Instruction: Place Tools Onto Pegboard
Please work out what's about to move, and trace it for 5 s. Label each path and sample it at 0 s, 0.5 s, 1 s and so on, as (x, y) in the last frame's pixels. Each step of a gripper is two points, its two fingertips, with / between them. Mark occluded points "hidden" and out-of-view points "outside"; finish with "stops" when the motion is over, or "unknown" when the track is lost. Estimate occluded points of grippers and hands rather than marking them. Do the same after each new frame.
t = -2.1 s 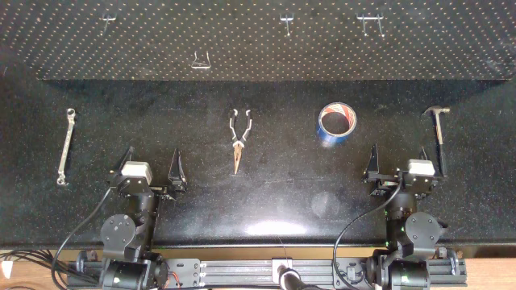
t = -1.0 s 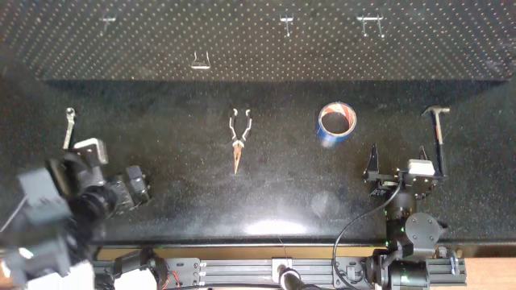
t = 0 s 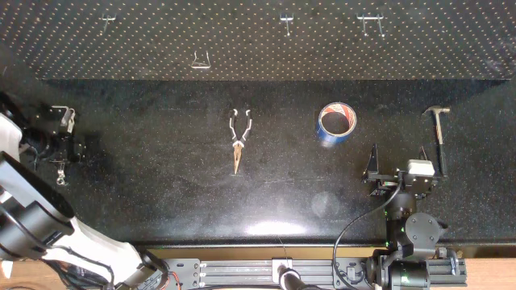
silver wrench: (66, 147) (69, 146) (96, 99) (116, 65) (119, 58) (122, 50) stops
needle-nose pliers: (239, 139) (239, 139) (239, 139) (239, 139) (239, 139) (239, 139) (239, 139) (239, 139) (239, 139) (223, 111) (202, 75)
robot's left gripper: (47, 153)/(85, 153) (70, 154)/(71, 154) (92, 101)/(92, 100) (119, 89)/(120, 89) (113, 84)/(114, 84) (96, 84)/(141, 77) (223, 135)/(262, 130) (218, 119)/(254, 123) (223, 127)/(258, 128) (224, 129)/(253, 128) (230, 128)/(248, 127)

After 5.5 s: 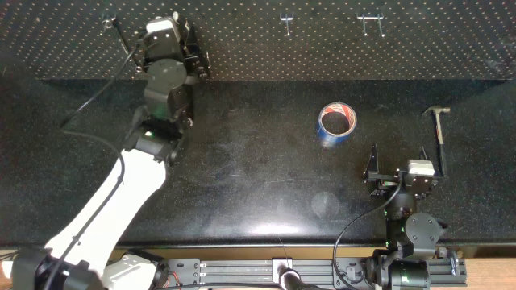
needle-nose pliers: (181, 39) (194, 49) (198, 59) stops
blue tape roll: (335, 124) (335, 124) (335, 124) (335, 124) (335, 124) (335, 124) (331, 118) (309, 85) (287, 53) (276, 33) (280, 33)
robot's left gripper: (167, 31)/(190, 26) (178, 39)/(200, 37) (167, 58)/(210, 56) (119, 142)/(164, 142) (125, 148)/(168, 147) stops
robot's right gripper: (373, 144)/(416, 147) (373, 144)/(416, 147) (373, 145)/(416, 147) (373, 145)/(416, 147) (369, 147)/(412, 149) (301, 129)/(334, 120) (310, 129)/(314, 128) (304, 75)/(306, 75) (260, 23)/(261, 23) (249, 33)/(259, 35) (384, 144)/(409, 161)

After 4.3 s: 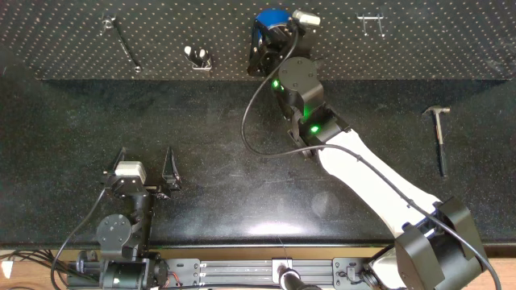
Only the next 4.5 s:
blue tape roll: (274, 33) (278, 33) (282, 34) stops
claw hammer: (439, 139) (439, 139) (439, 139) (439, 139) (420, 115) (402, 91) (385, 68) (370, 45) (367, 40) (367, 40)
robot's right gripper: (252, 20)/(263, 22) (278, 95)/(292, 98) (421, 149)/(459, 152) (422, 153)/(457, 154) (435, 158)/(443, 158) (416, 126)/(418, 127) (358, 81)/(359, 81) (343, 79)/(381, 73) (351, 160)/(392, 153) (362, 148)/(406, 144)

